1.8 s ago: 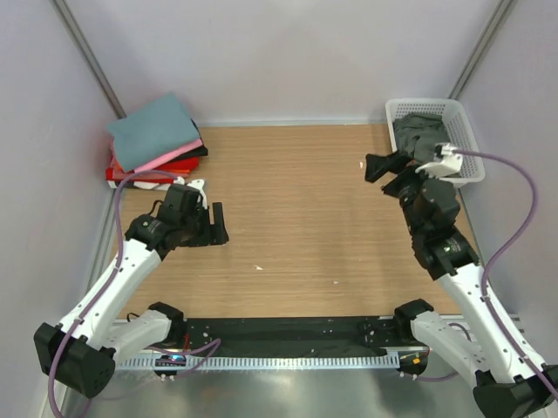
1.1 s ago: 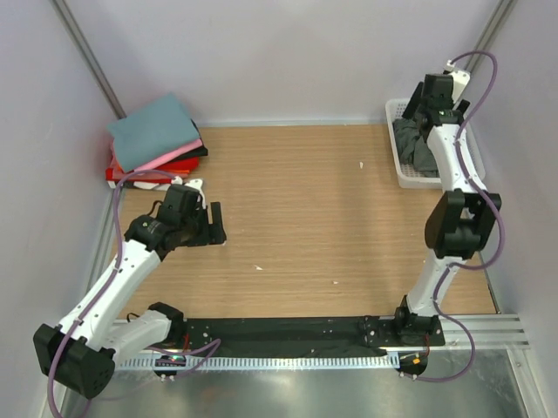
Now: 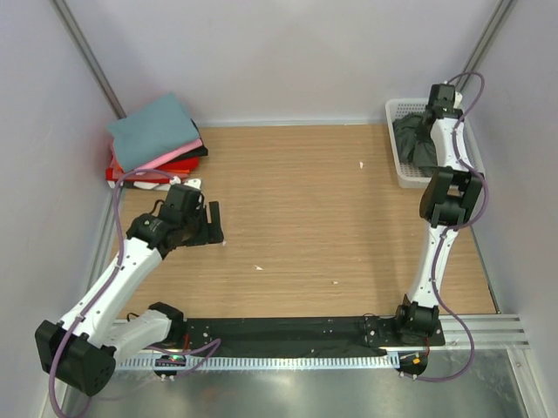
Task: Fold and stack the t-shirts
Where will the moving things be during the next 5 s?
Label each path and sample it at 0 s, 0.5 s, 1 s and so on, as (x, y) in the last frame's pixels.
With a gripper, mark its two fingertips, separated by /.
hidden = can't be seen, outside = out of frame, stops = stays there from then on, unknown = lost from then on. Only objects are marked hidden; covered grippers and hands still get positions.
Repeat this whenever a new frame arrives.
dark grey t-shirt: (423, 141) (358, 190) (300, 234) (299, 238) (299, 238) (299, 238) (295, 235) (283, 231) (278, 230) (281, 224) (282, 224)
robot's left gripper: (198, 238)/(222, 236) (193, 236)/(218, 233) (192, 236)/(218, 233) (198, 241)/(219, 238) (218, 254)/(239, 251) (232, 253)/(234, 252) (234, 237)/(235, 237) (231, 175)/(233, 174) (218, 212)/(241, 206) (210, 239)/(231, 232) (218, 252)/(232, 246)
robot's right gripper: (421, 137)/(422, 137) (441, 44)/(442, 44) (390, 208)/(419, 223) (369, 208)/(397, 222) (332, 235)/(360, 244) (307, 282)/(335, 281) (314, 281)/(315, 281) (351, 245)/(351, 245) (380, 247)/(381, 247) (354, 211)/(355, 212) (359, 196)/(360, 196)

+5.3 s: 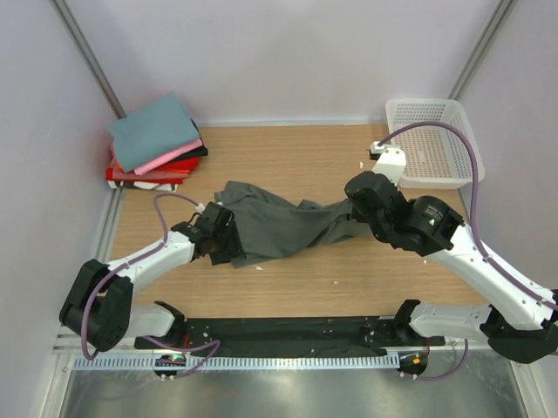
dark grey t-shirt: (282, 225) (282, 225) (300, 212) (310, 225) (320, 242) (288, 252) (279, 255) (280, 255) (298, 234) (306, 224) (312, 218)
robot's left gripper: (230, 260)/(244, 255) (242, 262)/(243, 262) (220, 184)/(220, 184) (185, 170)/(185, 170) (184, 149)/(184, 149) (196, 170)/(222, 153) (189, 207)/(216, 192) (215, 221)/(241, 210) (227, 200)/(252, 191) (221, 205)/(249, 197) (212, 254)/(240, 247)
robot's right gripper: (360, 199)/(361, 199) (362, 202)/(363, 202) (388, 180)/(389, 180) (493, 191)/(494, 191) (459, 147)/(460, 147) (335, 144)/(367, 144) (329, 179)/(360, 183) (318, 199)/(345, 201) (342, 173)/(368, 177) (344, 169)/(371, 172) (379, 205)/(408, 221)

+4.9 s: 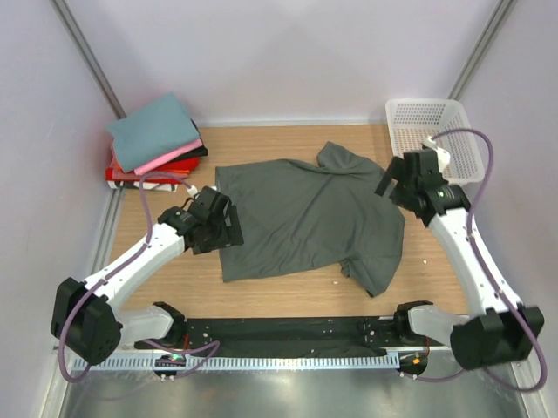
robot's left gripper: (212, 249)/(240, 242) (214, 268)/(240, 259) (216, 267)/(239, 257) (219, 272)/(239, 264) (223, 281)/(241, 273) (227, 274)/(228, 274) (217, 270)/(217, 269) (217, 261)/(218, 261) (216, 230)/(217, 229) (207, 218)/(229, 212) (206, 258)/(229, 249)
robot's right gripper: (381, 191)/(412, 205) (358, 257)/(385, 275) (357, 283)/(379, 299) (368, 286)/(369, 287) (369, 275)/(370, 276) (377, 269)/(378, 269) (391, 270)/(392, 271) (383, 262)/(384, 263) (364, 219)/(366, 219) (364, 199)/(394, 201) (366, 226)/(395, 236)

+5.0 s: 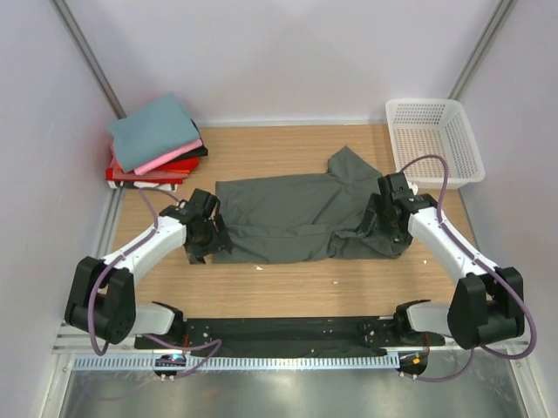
robot's left gripper: (206, 261)/(229, 251) (217, 254)/(231, 247) (208, 245)/(208, 245) (194, 250)/(216, 238) (182, 233)/(207, 224) (184, 237)/(209, 229) (188, 237)/(207, 230) (204, 191)/(220, 185) (211, 183)/(223, 179) (210, 185)/(218, 182) (215, 182)/(215, 182)
robot's right gripper: (367, 230)/(395, 240) (373, 242)/(393, 252) (388, 246)/(389, 246) (383, 228)/(406, 246) (347, 138)/(371, 148) (328, 147)/(347, 153) (332, 152)/(332, 152) (362, 156)/(363, 156) stops

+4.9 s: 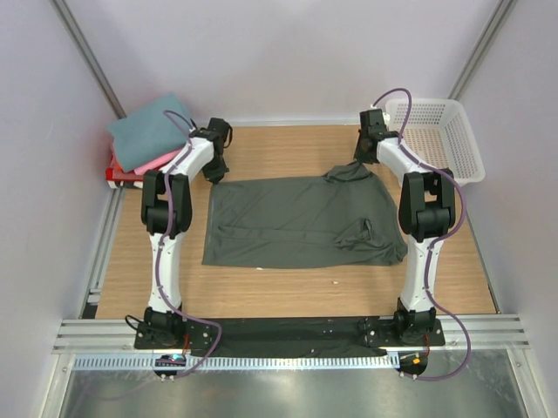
dark grey t-shirt: (306, 220) (303, 218) (302, 221) (301, 228) (298, 229) (288, 219) (282, 217) stops
robot's left gripper: (215, 183)/(215, 182) (211, 170)/(212, 170) (210, 178)/(210, 177) (197, 191)/(207, 189) (202, 188)/(224, 184) (223, 212)/(242, 209) (234, 264)/(253, 262) (258, 277)/(279, 272) (234, 252)/(259, 246) (221, 261)/(244, 255) (220, 273)/(242, 266)
robot's right gripper: (361, 160)/(362, 160) (364, 151)/(365, 152) (371, 185)/(372, 185) (376, 216)/(387, 220) (358, 233)/(381, 245) (342, 220)/(365, 230) (301, 151)/(320, 157) (284, 145)/(302, 150) (300, 145)/(324, 148) (322, 206)/(350, 213) (309, 275)/(327, 281)

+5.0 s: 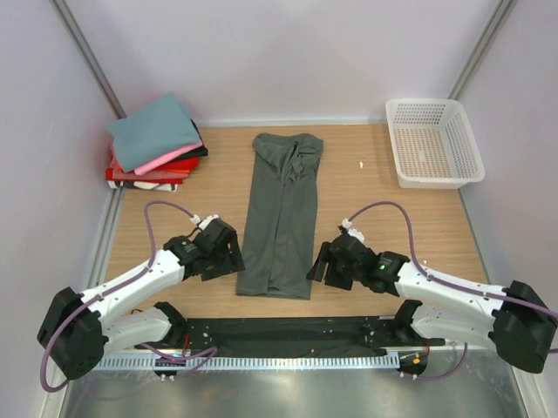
dark grey t-shirt: (281, 215) (281, 215) (284, 216) (288, 217) (288, 217) (290, 217) (290, 203) (290, 193) (290, 190) stops
robot's left gripper: (220, 274)/(242, 267) (221, 279)/(241, 272) (225, 290)/(243, 283) (241, 294)/(256, 288) (256, 297)/(258, 296) (262, 289)/(263, 289) (263, 245)/(264, 244) (261, 213)/(261, 212) (261, 202)/(261, 202) (250, 175)/(265, 171) (235, 198)/(253, 192)
robot's right gripper: (308, 276)/(326, 282) (303, 289)/(313, 292) (319, 291)/(320, 291) (327, 292)/(328, 292) (327, 292)/(328, 292) (332, 289)/(333, 290) (328, 237)/(329, 237) (327, 202)/(328, 202) (322, 195)/(322, 195) (312, 172)/(334, 175) (317, 196)/(340, 203)

